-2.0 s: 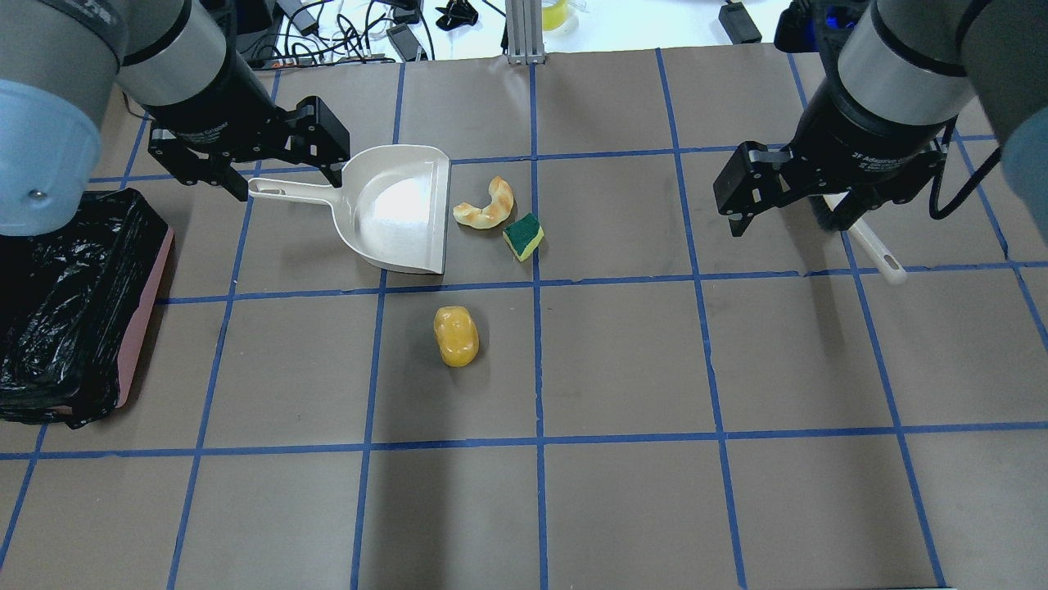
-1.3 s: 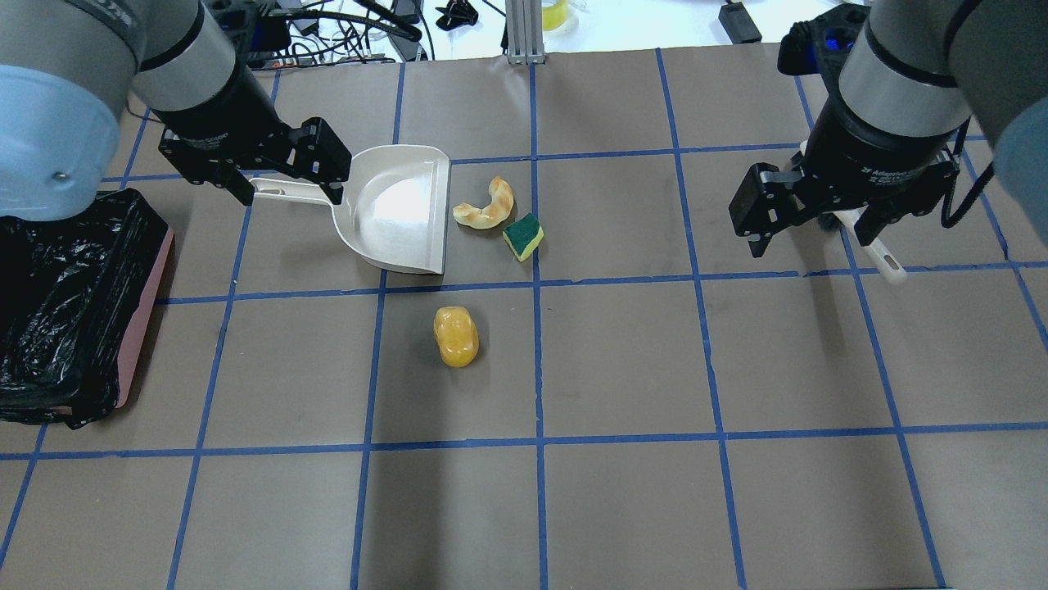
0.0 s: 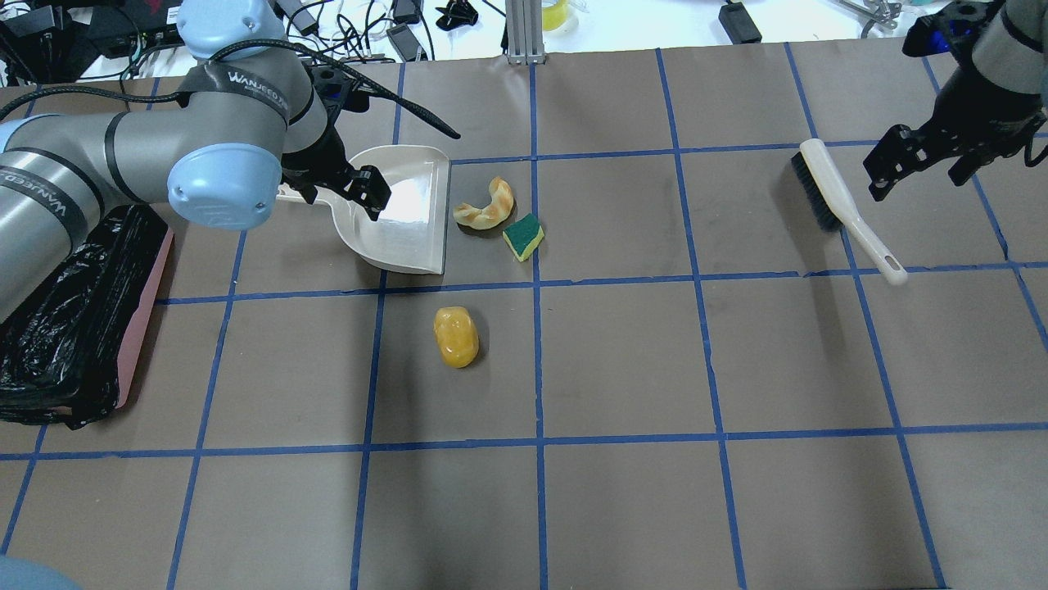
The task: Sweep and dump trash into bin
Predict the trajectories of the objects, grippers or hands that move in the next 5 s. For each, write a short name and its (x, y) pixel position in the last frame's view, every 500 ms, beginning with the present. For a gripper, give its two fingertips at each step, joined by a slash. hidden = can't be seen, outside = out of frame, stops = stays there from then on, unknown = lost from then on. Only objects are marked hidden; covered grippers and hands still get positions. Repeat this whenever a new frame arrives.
white hand brush with black bristles: (843, 205) (843, 205) (843, 205) (843, 205) (843, 205) (843, 205) (842, 205) (820, 199) (784, 193) (686, 210) (614, 235)
robot's left gripper: (318, 202)/(376, 217) (318, 192)/(350, 233) (313, 175)/(309, 225) (315, 172)/(301, 219) (305, 178)/(300, 225) (306, 183)/(303, 217) (310, 191)/(309, 208) stops
robot's right gripper: (876, 194)/(951, 181) (869, 222)/(933, 209) (854, 247)/(912, 236) (849, 264)/(900, 255) (853, 267)/(893, 260) (857, 265)/(892, 259) (862, 263)/(882, 260) (862, 258)/(878, 256) (787, 251)/(805, 251) (678, 266)/(695, 268) (592, 296)/(610, 299)

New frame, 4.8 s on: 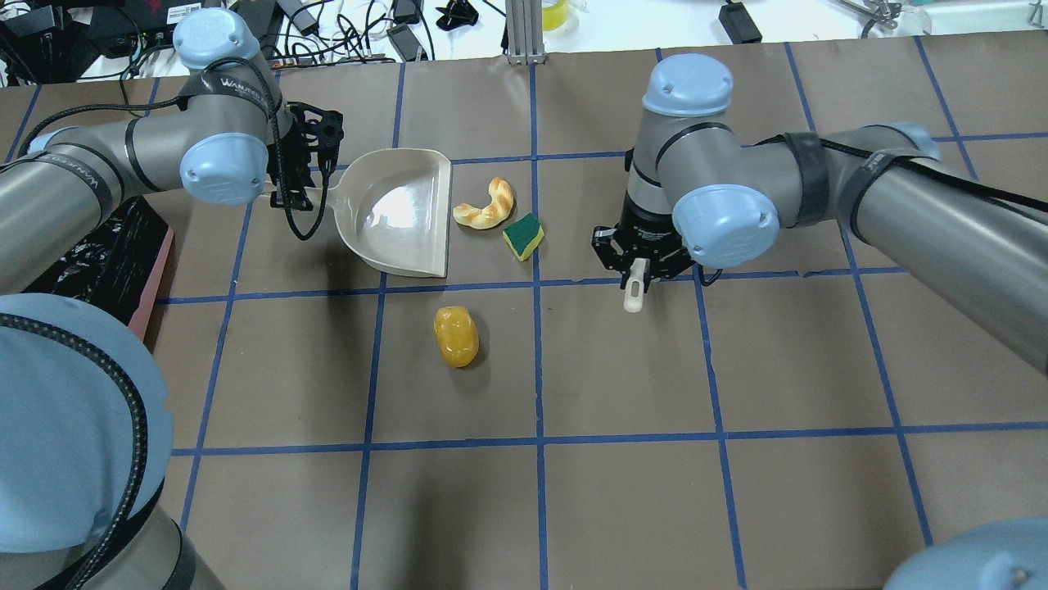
white dustpan: (378, 210) (378, 210) (378, 210) (378, 210) (378, 210) (378, 210) (377, 208) (375, 207) (373, 206) (358, 217) (347, 264)
white hand brush with black bristles: (639, 226) (580, 247) (543, 263) (508, 238) (469, 205) (421, 208) (400, 224) (381, 242) (401, 229) (439, 220) (475, 254)
croissant piece: (486, 206) (486, 206) (486, 206) (473, 199) (444, 173) (442, 158) (423, 162) (403, 167) hidden hidden (397, 222)
green and yellow sponge: (524, 238) (524, 238) (522, 238) hidden hidden hidden hidden hidden hidden hidden (355, 265)
robot's left gripper: (310, 194)/(307, 211) (310, 194)/(308, 211) (310, 193)/(307, 210) (309, 193)/(307, 210) (309, 194)/(307, 211) (309, 193)/(307, 210) (309, 192)/(306, 209) (308, 190)/(305, 208) (306, 189)/(303, 207) (286, 191)/(283, 209) (270, 239)/(267, 258)
robot's right gripper: (624, 286)/(641, 289) (562, 306)/(579, 310) (524, 324)/(540, 329) (489, 298)/(505, 302) (450, 261)/(466, 265) (399, 264)/(415, 268) (354, 286)/(370, 291) (335, 303)/(351, 309) (368, 285)/(385, 290) (414, 275)/(431, 280) (461, 316)/(481, 319)

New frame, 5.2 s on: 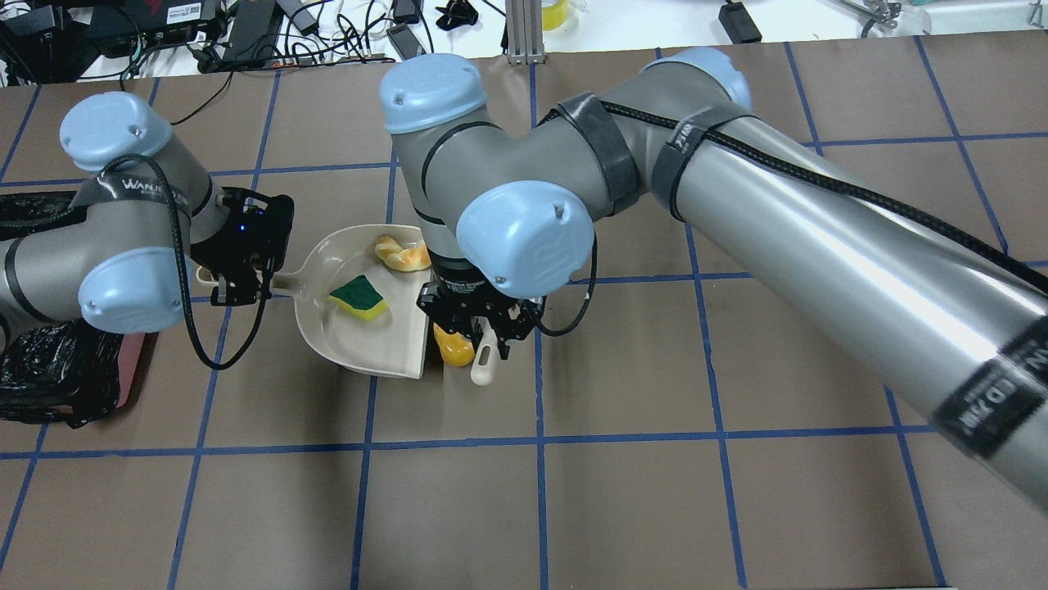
white dustpan: (350, 298) (340, 339) (341, 344) (344, 343) (347, 343) (347, 343) (349, 340) (351, 336) (355, 329) (364, 302) (265, 290)
white hand brush with black bristles: (488, 282) (495, 349) (480, 357) (461, 357) (443, 357) (398, 350) (390, 346) (406, 343) (429, 332) (507, 262) (603, 217)
croissant piece: (404, 252) (403, 290) hidden hidden hidden (377, 287) hidden hidden hidden (406, 256) (302, 241)
green and yellow sponge: (357, 298) (348, 338) (350, 342) (353, 342) (356, 341) hidden hidden hidden (343, 338) (352, 312) hidden
yellow potato: (457, 336) (457, 336) hidden hidden hidden hidden hidden hidden hidden (387, 300) (282, 288)
robot's left gripper: (270, 276)/(266, 297) (258, 323)/(253, 345) (261, 321)/(257, 343) (270, 326)/(266, 346) (272, 326)/(268, 346) (272, 326)/(269, 346) (272, 324)/(269, 345) (273, 323)/(270, 343) (281, 319)/(278, 339) (284, 296)/(282, 316) (199, 235)/(196, 256)
robot's right gripper: (481, 351)/(502, 353) (499, 414)/(520, 416) (476, 426)/(495, 427) (470, 424)/(489, 425) (439, 421)/(458, 423) (369, 413)/(387, 416) (365, 412)/(383, 415) (384, 412)/(403, 414) (413, 403)/(432, 404) (500, 333)/(520, 334) (637, 245)/(658, 245)

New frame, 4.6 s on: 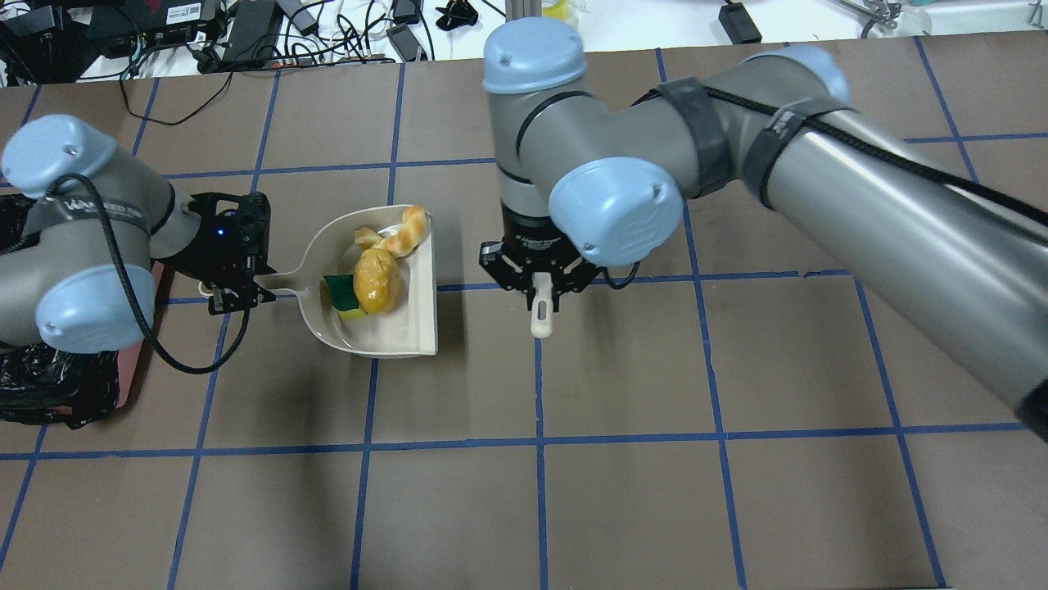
white dustpan: (354, 282) (229, 294) (105, 305) (3, 311) (3, 295) hidden hidden hidden (2, 238) (4, 234) (25, 207)
white hand brush with black bristles: (539, 239) (628, 208) (718, 178) (797, 158) (831, 186) (836, 194) (835, 199) (837, 203) (843, 212) stops
croissant piece: (395, 234) (264, 244) (134, 253) (28, 261) hidden hidden (27, 311) (50, 333) stops
green and yellow sponge: (344, 293) hidden hidden hidden hidden hidden hidden hidden hidden hidden (69, 280)
yellow potato: (377, 280) (243, 291) (110, 302) (2, 311) hidden hidden (64, 328) hidden hidden hidden hidden
robot's left gripper: (271, 279)/(270, 300) (162, 228)/(158, 249) outside outside outside outside outside outside outside outside outside
robot's right gripper: (532, 308)/(552, 309) (680, 227)/(701, 228) (774, 202)/(794, 201) (806, 219)/(824, 219) (844, 245)/(861, 244) (850, 252)/(867, 251) (849, 256)/(866, 255) (847, 258)/(868, 256) (835, 248)/(893, 243) (856, 223)/(924, 216) (828, 162)/(907, 154)

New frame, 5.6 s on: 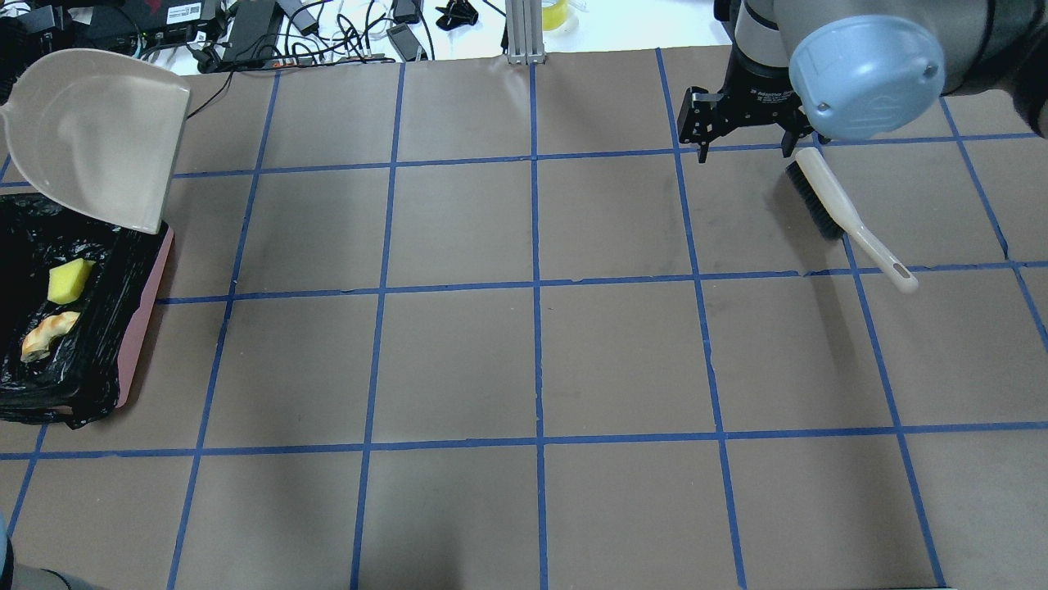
white dustpan: (85, 133) (205, 155) (322, 178) (351, 197) (369, 209) stops
robot's left gripper: outside (112, 136)/(110, 158) (246, 171)/(243, 190) (298, 194)/(295, 211) (304, 194)/(300, 211) (299, 192)/(296, 209) (296, 177)/(292, 214) (274, 152)/(278, 203) (240, 167)/(261, 221) (218, 183)/(268, 219) (229, 189)/(302, 195)

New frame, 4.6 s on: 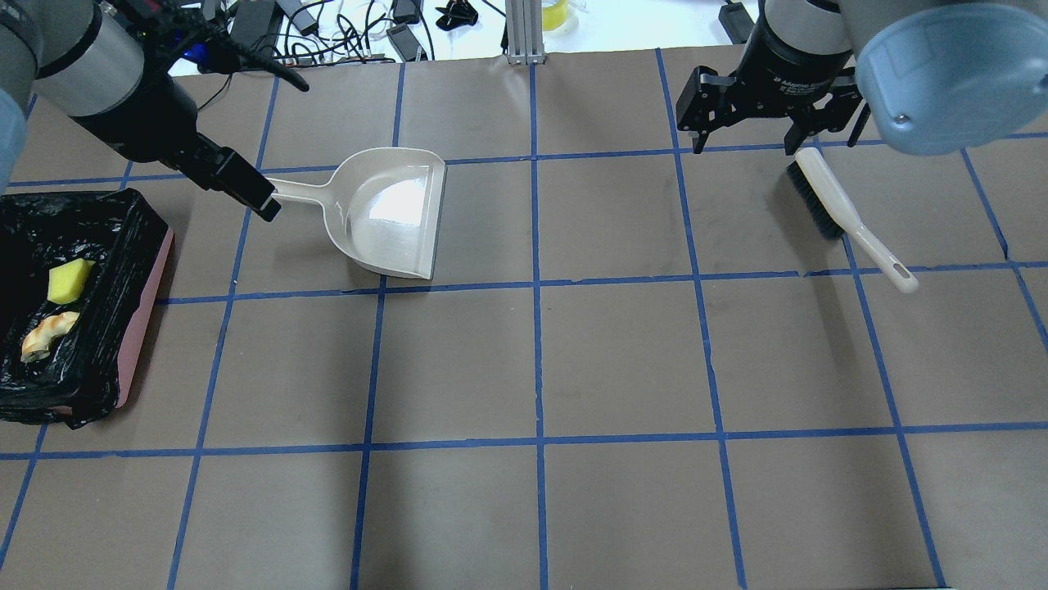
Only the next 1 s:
robot's left gripper: (218, 187)/(276, 214) (236, 187)/(312, 188) (232, 198)/(315, 182)

